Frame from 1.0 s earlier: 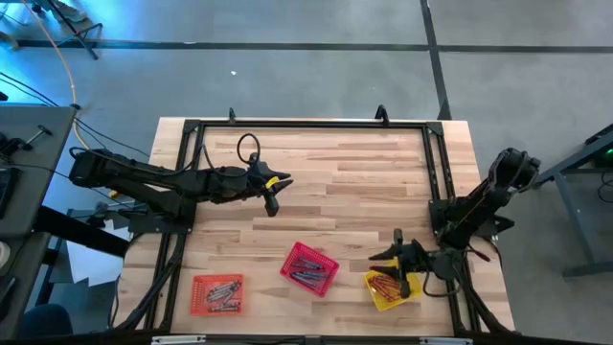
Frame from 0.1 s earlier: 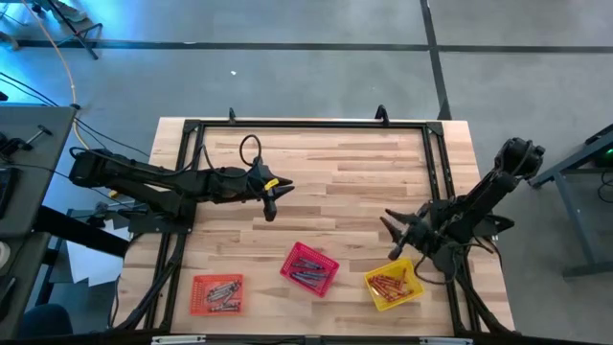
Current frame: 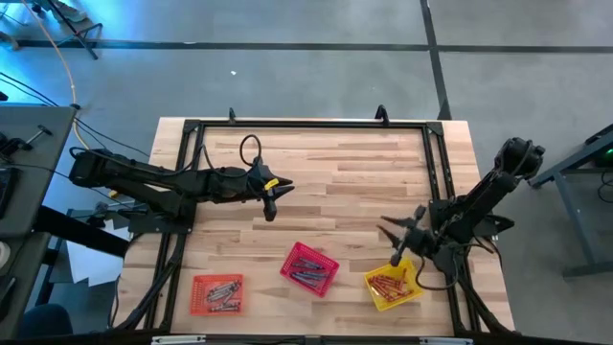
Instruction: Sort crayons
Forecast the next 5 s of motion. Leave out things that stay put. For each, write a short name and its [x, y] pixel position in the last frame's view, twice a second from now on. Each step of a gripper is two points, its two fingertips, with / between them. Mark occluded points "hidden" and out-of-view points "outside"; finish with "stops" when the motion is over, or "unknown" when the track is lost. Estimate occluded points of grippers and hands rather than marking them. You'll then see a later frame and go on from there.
robot's left gripper: [293, 182]/[294, 186] [293, 182]/[294, 186] [293, 184]/[294, 188] [293, 186]/[294, 190] [293, 186]/[294, 190] [293, 186]/[294, 190] [293, 186]/[294, 190] [293, 186]/[294, 190] [291, 192]/[293, 196] [274, 201]/[275, 205] [252, 195]/[252, 199]
robot's right gripper: [377, 223]/[381, 216] [371, 257]/[371, 249] [382, 253]/[380, 246] [387, 242]/[386, 235] [385, 227]/[384, 219] [382, 195]/[384, 189] [389, 167]/[393, 162] [403, 148]/[408, 145] stops

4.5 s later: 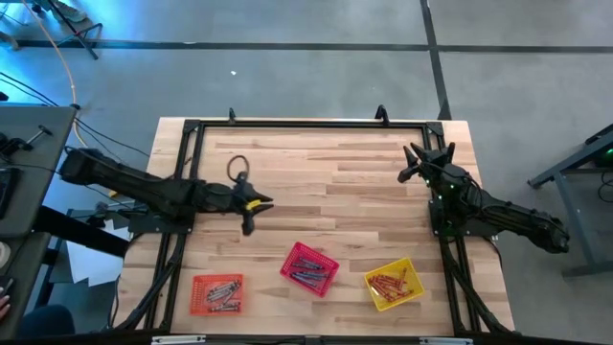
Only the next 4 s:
robot's left gripper: [274, 201]/[275, 205] [252, 195]/[252, 199] [246, 194]/[246, 198] [242, 193]/[243, 198] [240, 189]/[241, 193] [240, 178]/[241, 182] [224, 145]/[227, 148] [220, 141]/[223, 144] [220, 141]/[223, 144]

